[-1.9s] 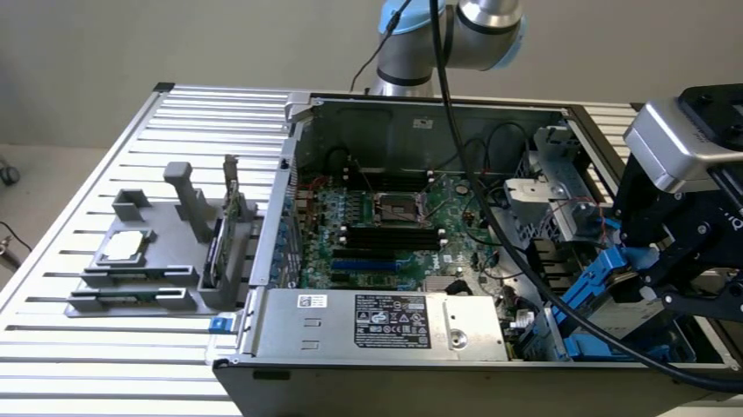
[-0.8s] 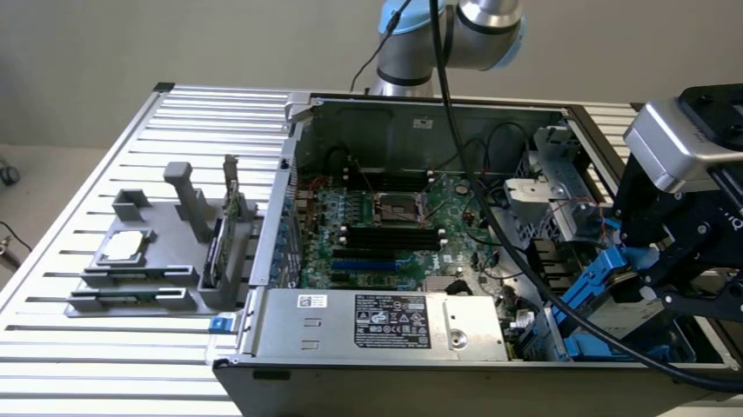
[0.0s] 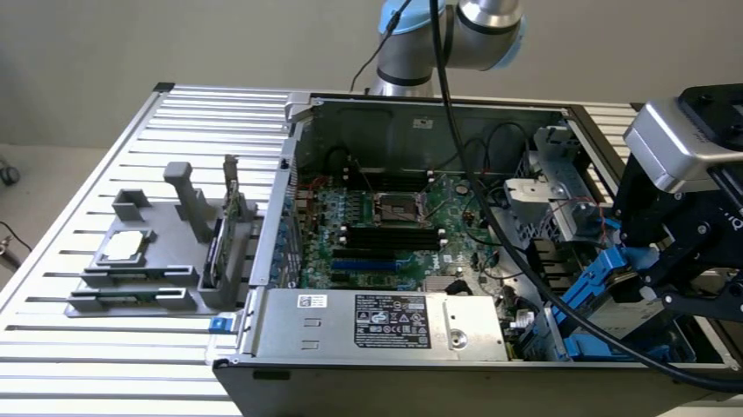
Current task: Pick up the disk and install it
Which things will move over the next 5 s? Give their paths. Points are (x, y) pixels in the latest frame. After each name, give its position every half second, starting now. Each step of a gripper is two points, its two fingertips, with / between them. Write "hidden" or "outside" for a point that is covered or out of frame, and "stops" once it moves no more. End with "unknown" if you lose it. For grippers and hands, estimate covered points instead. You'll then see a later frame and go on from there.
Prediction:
hard disk in blue caddy: (608, 300) (608, 300) (608, 300) (608, 300) (608, 300) (602, 312) (596, 324) stops
gripper: (609, 279)/(621, 304) (609, 279)/(621, 304) (609, 279)/(621, 304) (609, 279)/(621, 304) (609, 279)/(621, 304) (608, 278)/(622, 305) (605, 269)/(627, 313) (605, 270)/(626, 314) (600, 276)/(621, 319) (599, 282)/(618, 323) (603, 297)/(612, 317)

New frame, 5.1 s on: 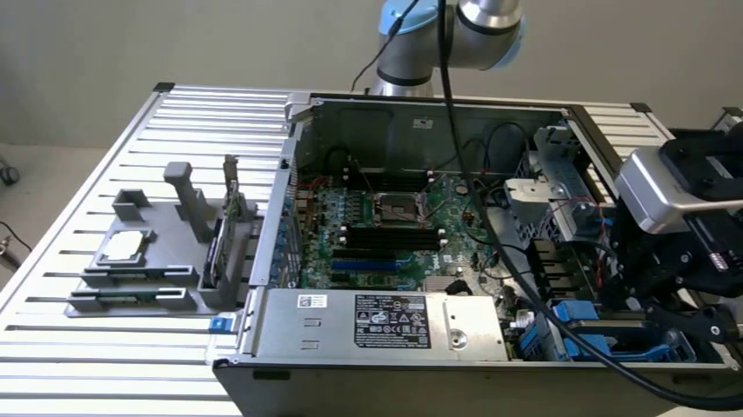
gripper: (604, 299)/(612, 316) (609, 306)/(609, 307) (605, 307)/(605, 307) (602, 310)/(603, 311) (605, 312)/(605, 313) (604, 315)/(604, 315) (602, 316)/(602, 317) (604, 314)/(604, 314) (613, 306)/(613, 306) (621, 298)/(621, 299) (621, 298)/(621, 299)

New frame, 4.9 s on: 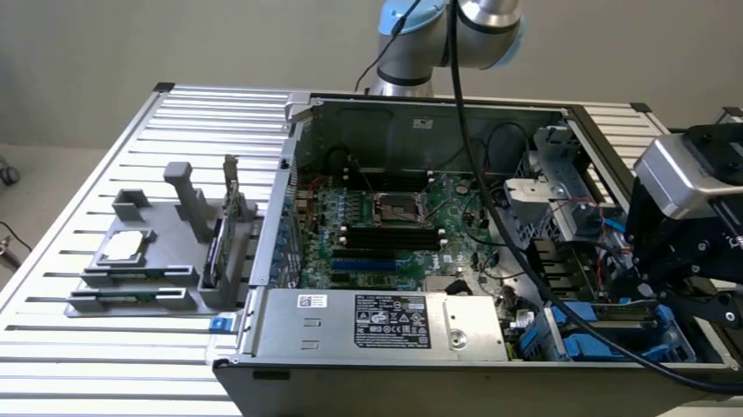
gripper: (621, 298)/(621, 299) (621, 298)/(621, 299) (621, 298)/(621, 299) (621, 298)/(621, 299) (621, 298)/(622, 298) (624, 297)/(624, 297) (627, 295)/(627, 295) (631, 292)/(631, 292) (636, 289)/(636, 289) (640, 286)/(641, 286) (644, 283)/(645, 284)

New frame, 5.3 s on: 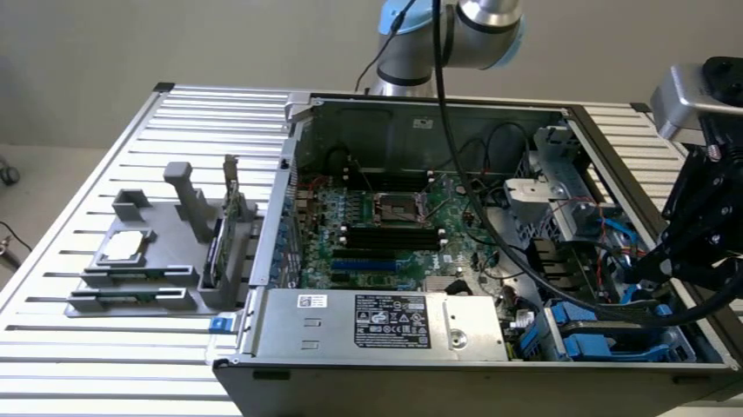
gripper: (646, 283)/(646, 283) (649, 282)/(649, 283) (651, 282)/(651, 283) (653, 282)/(653, 283) (655, 283)/(655, 284) (657, 284)/(657, 284) (659, 285)/(659, 285) (662, 286)/(661, 286) (664, 287)/(663, 288) stops

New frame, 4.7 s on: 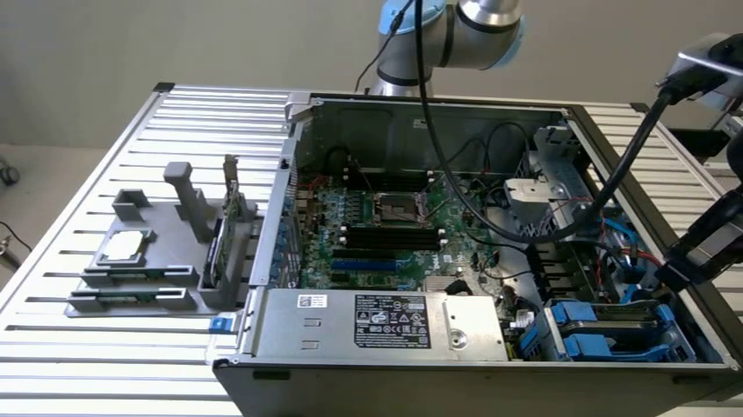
gripper: (667, 289)/(666, 289) (669, 290)/(668, 291) (671, 292)/(670, 292) (673, 294)/(672, 294) (675, 295)/(674, 295) (676, 297)/(676, 297) (678, 299)/(677, 299) (679, 300)/(678, 300) (676, 297)/(676, 297) (672, 291)/(672, 291) (670, 290)/(669, 290)

